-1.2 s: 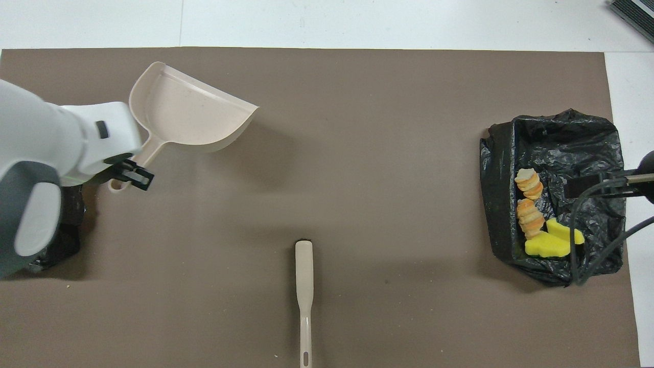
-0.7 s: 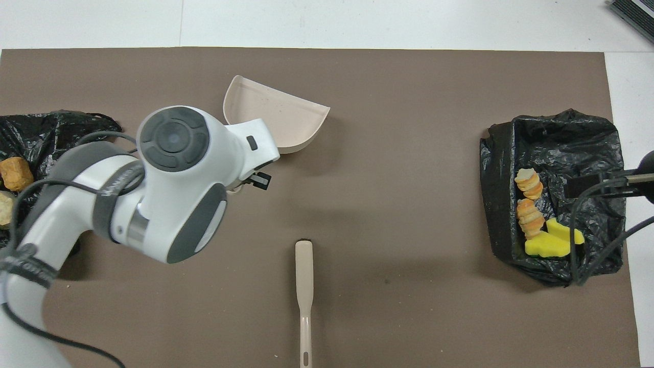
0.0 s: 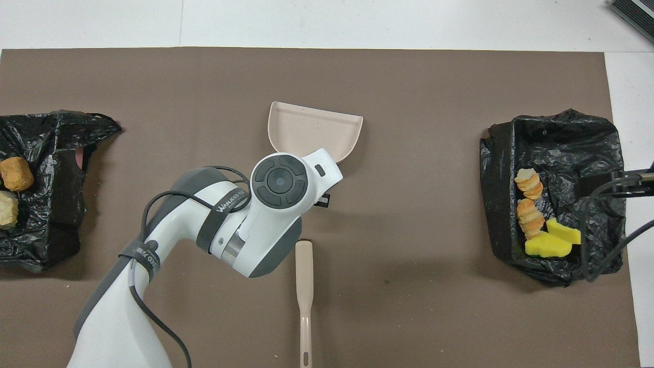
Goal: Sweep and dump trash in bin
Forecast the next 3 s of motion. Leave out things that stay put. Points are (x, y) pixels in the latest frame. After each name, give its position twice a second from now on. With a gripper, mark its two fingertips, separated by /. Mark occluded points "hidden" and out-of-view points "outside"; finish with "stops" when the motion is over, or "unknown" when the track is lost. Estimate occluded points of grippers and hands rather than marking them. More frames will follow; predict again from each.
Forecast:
robot's left gripper: (310, 205)/(294, 202) (298, 200)/(259, 196) (227, 159)/(185, 163) (142, 149)/(96, 152) (90, 154)/(41, 153) (70, 174)/(16, 173) (60, 195)/(4, 194)

